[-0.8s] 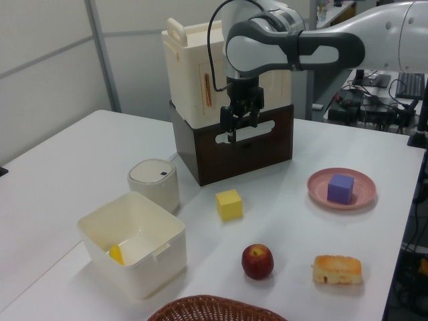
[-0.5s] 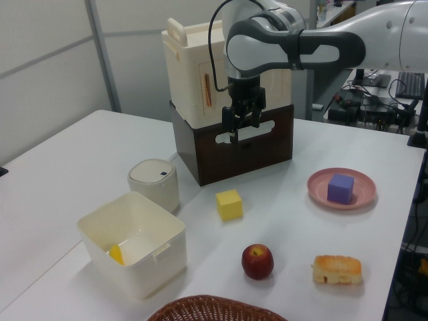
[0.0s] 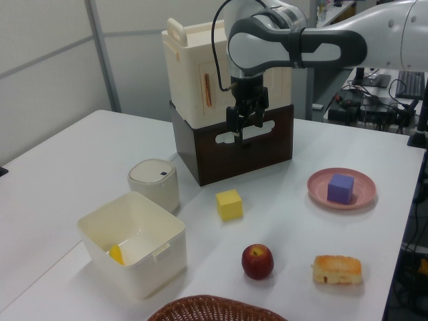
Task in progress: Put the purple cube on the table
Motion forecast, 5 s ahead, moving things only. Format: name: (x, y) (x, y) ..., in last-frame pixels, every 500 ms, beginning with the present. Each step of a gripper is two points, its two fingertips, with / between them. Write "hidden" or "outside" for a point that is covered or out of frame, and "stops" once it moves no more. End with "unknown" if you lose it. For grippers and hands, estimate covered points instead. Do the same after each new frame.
gripper: (258, 127)/(240, 142) (270, 130)/(253, 145) (297, 132)/(279, 147) (327, 145)/(318, 158) (339, 162)/(331, 176) (345, 171)/(338, 185) (346, 176)/(341, 187) (345, 176)/(343, 183) (329, 164)/(327, 170) (330, 159)/(326, 174) (338, 169)/(334, 185)

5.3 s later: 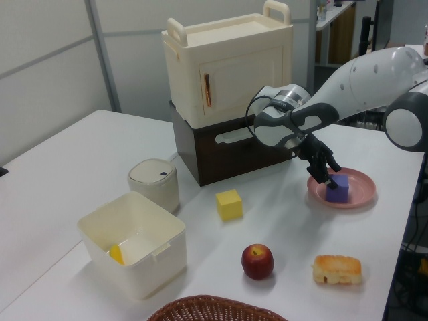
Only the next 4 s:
purple cube: (337, 188) (336, 188) (335, 187) (315, 179) (276, 189) (261, 204) (262, 215) stops
gripper: (339, 171)/(336, 187) (337, 174)/(334, 188) (336, 176)/(334, 185) (318, 162)/(317, 172) (282, 179)/(277, 188) (254, 184)/(243, 197) (252, 182)/(238, 198) (248, 151)/(233, 166) (255, 130)/(239, 145)

